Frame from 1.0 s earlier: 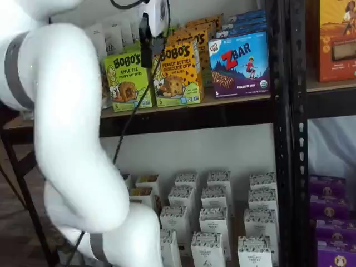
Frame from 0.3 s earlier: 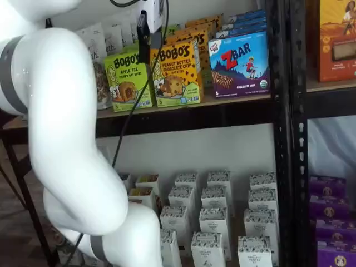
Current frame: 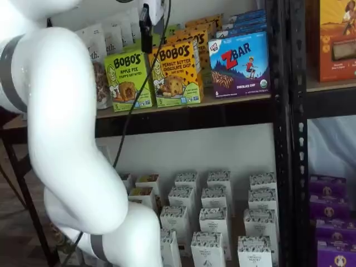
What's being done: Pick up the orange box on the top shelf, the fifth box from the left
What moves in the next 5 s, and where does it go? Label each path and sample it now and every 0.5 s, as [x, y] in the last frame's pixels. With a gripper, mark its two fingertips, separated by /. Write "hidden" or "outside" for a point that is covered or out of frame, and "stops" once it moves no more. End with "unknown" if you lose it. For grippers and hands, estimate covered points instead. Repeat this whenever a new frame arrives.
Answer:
gripper: [148, 50]/[159, 34] [161, 44]/[170, 27] [170, 48]/[177, 33] [178, 58]/[184, 43] [182, 63]/[188, 51] [181, 66]/[187, 55] [182, 65]/[186, 56] [183, 64]/[186, 57] [183, 64]/[187, 57] [183, 62]/[185, 58] [180, 57]/[182, 54]

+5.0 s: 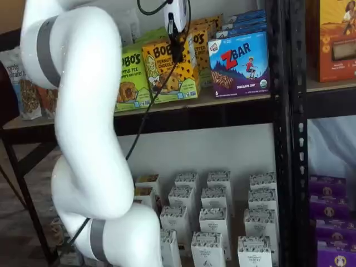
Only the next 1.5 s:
orange Bobo's peanut butter chocolate chip box: [172, 68] [167, 72] [163, 83] [162, 93]
gripper: [180, 57]/[182, 54] [175, 60]/[177, 56] [170, 69]/[172, 64] [168, 87]/[171, 82]

